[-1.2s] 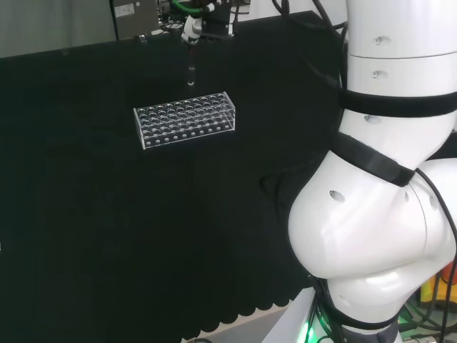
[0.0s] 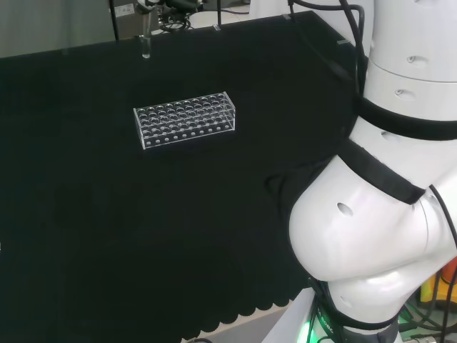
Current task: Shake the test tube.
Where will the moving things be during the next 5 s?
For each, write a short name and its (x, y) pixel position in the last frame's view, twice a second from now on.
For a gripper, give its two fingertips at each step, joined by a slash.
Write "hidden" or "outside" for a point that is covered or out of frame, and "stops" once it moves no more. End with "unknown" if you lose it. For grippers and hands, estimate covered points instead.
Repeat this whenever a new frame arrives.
clear glass test tube: (146, 33) (198, 32) (250, 30) (239, 32) (213, 34) (192, 37) (179, 41) (240, 39) (246, 39) (208, 40) (164, 41)
robot gripper: (145, 14)/(148, 11) (195, 13)/(199, 9) (246, 12)/(250, 8) (236, 13)/(239, 9) (211, 15)/(214, 11) (190, 18)/(193, 14) (177, 22)/(180, 18) (237, 21)/(241, 16) (242, 20)/(247, 16) (205, 21)/(209, 17) (162, 21)/(166, 17)

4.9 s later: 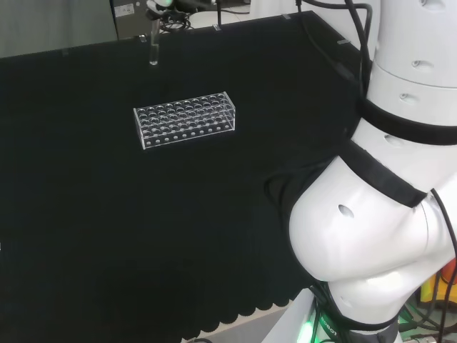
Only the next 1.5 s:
clear glass test tube: (155, 41) (200, 39) (245, 37) (272, 36)
robot gripper: (154, 21)/(157, 17) (198, 20)/(202, 16) (242, 19)/(246, 15) (268, 19)/(273, 14)

